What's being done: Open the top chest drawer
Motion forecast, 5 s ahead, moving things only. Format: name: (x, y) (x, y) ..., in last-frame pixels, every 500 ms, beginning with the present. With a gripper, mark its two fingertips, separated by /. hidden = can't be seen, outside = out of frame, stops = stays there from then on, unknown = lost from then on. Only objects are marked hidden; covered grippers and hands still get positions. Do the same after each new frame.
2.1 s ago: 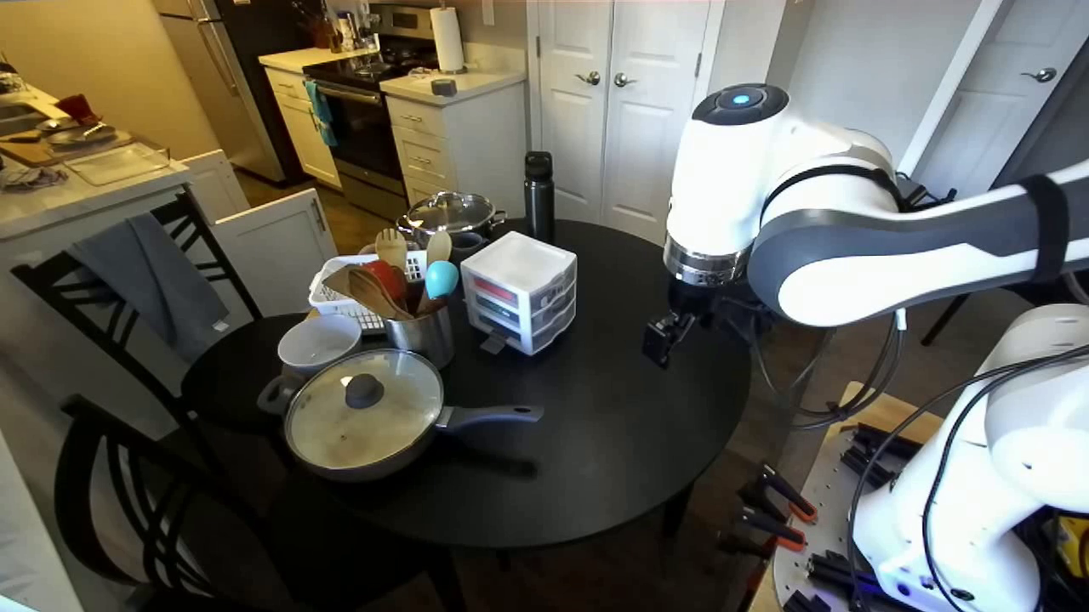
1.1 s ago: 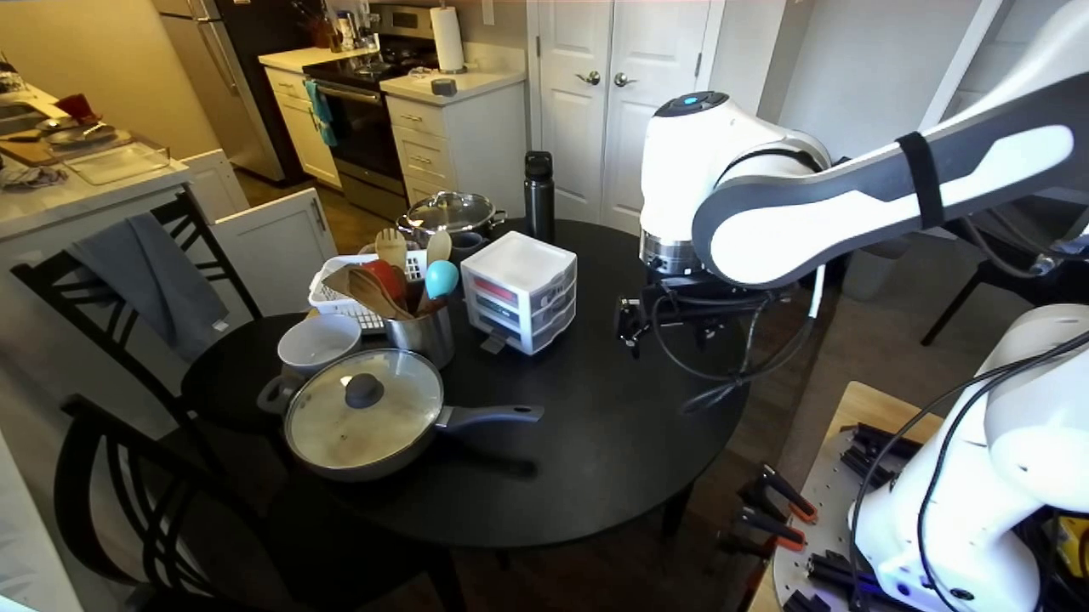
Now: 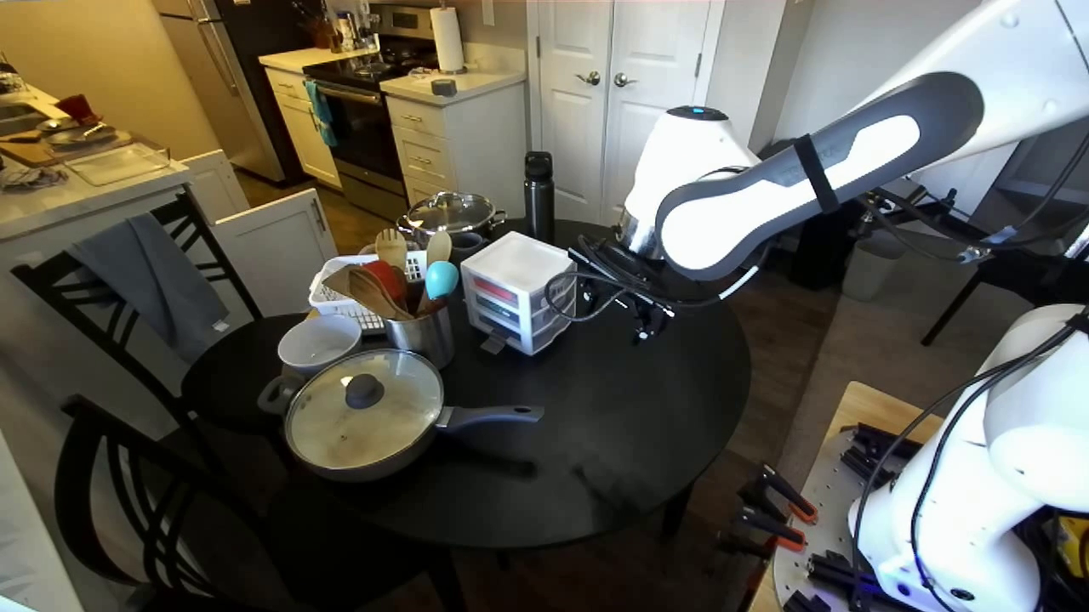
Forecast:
gripper: (633, 342)/(591, 313) (626, 340)/(595, 303) (629, 318)/(600, 278) (613, 316)/(598, 269) (591, 335)/(580, 287) (598, 343)/(581, 298) (599, 334)/(577, 294) (594, 319)/(571, 283) (602, 312)/(581, 277) (583, 299)/(564, 264) (574, 297)/(557, 263)

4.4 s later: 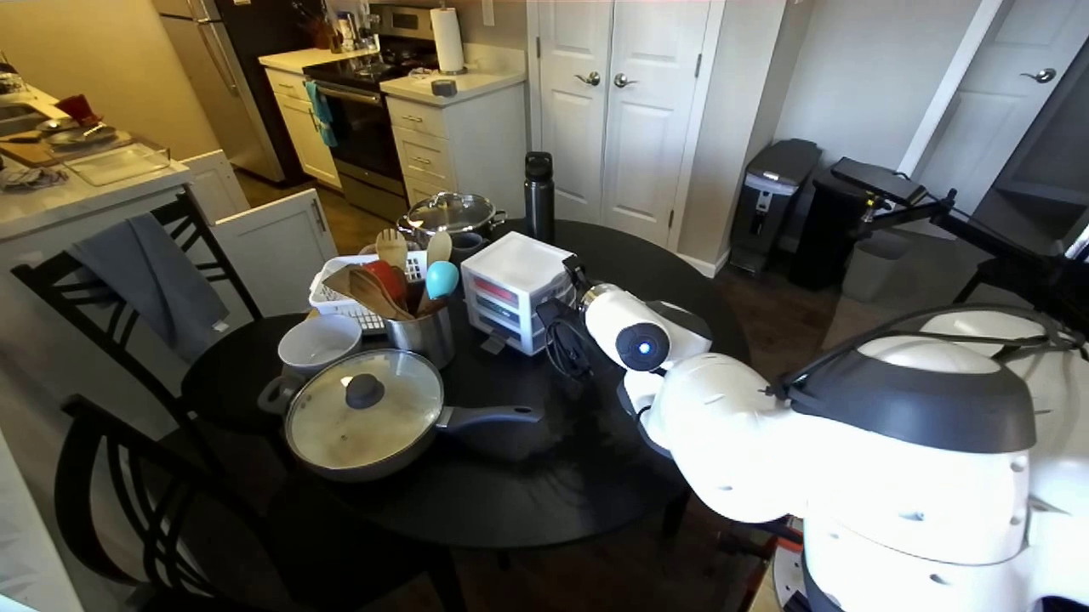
translucent plastic top drawer: (519, 275) (519, 275) (519, 275) (519, 275) (520, 276) (527, 279) (537, 284) (548, 288) (554, 291) stops
gripper: (587, 302)/(568, 268) (575, 296)/(558, 262) (565, 296)/(554, 272) (562, 286)/(558, 276) (562, 286)/(561, 283) (568, 293)/(566, 289) (582, 301)/(580, 297) (591, 306)/(589, 302) (600, 310)/(598, 305) (596, 323)/(596, 323) (606, 347)/(598, 334)

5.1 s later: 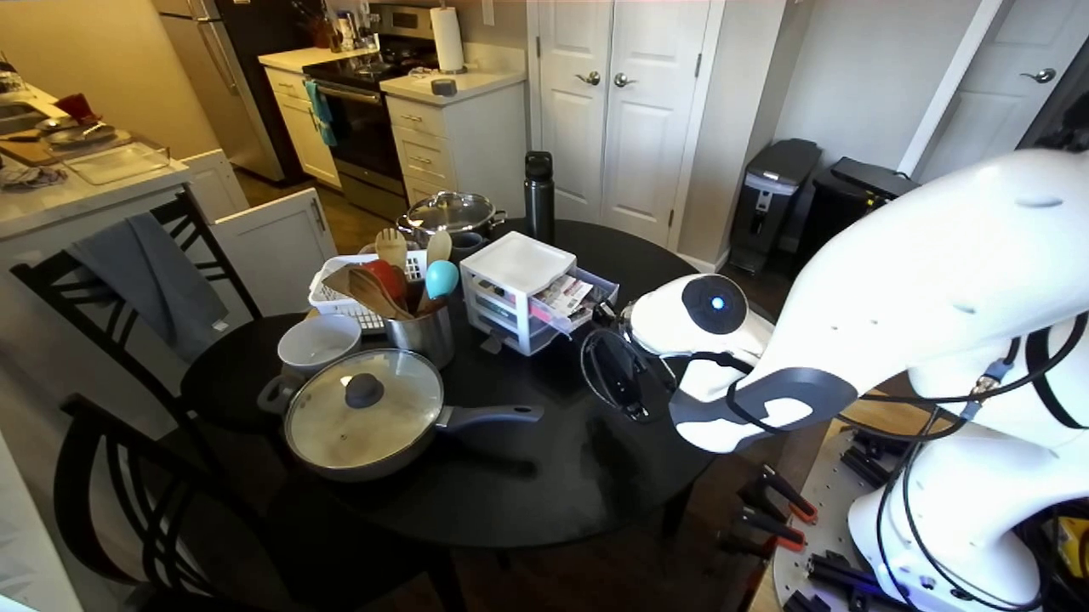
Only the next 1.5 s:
gripper: (608, 351)/(597, 335) (634, 365)/(605, 334) (635, 355)/(600, 323) (631, 350)/(595, 318)

